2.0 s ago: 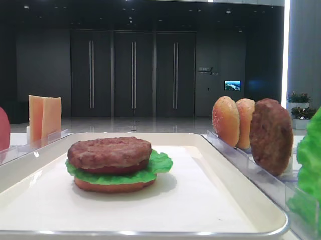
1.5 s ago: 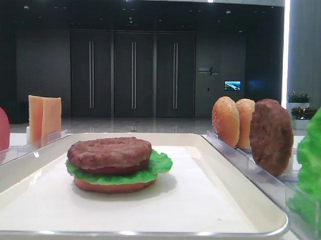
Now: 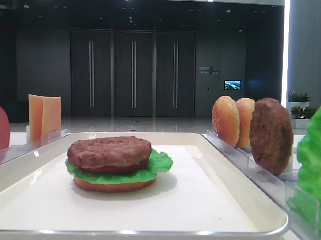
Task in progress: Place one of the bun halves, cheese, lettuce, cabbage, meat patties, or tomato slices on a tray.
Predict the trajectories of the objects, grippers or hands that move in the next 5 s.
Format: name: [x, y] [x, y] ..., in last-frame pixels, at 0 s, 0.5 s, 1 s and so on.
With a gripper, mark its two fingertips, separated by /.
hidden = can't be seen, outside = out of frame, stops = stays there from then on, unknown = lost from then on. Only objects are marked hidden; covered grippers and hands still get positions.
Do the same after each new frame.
orange cheese slice: [51, 121] [51, 121] [51, 121] [51, 121] [51, 121] [51, 121] [52, 121] [54, 118] [69, 90] [48, 56] [42, 61]
robot's left gripper: outside [55, 70]/[72, 69] [62, 77]/[78, 76] [62, 87]/[79, 86] [55, 86]/[72, 86] [53, 90]/[69, 90] [53, 99]/[70, 98] [63, 113]/[67, 113] [75, 61]/[77, 60] [68, 45]/[70, 45] [58, 42]/[61, 41]

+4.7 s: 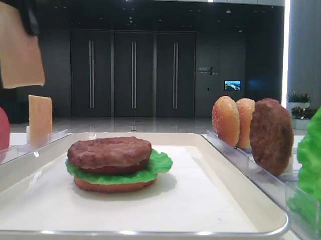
orange cheese slice: [20, 47] [59, 72] [99, 97] [113, 114] [109, 125] [105, 137] [103, 144] stops
robot's left gripper: [32, 37]/[34, 36] [98, 42]/[100, 41] [116, 78]/[118, 76] [118, 103]/[120, 101] [116, 106]/[118, 104] [96, 124]/[114, 109] [48, 112]/[83, 89] outside/[23, 40] outside outside outside

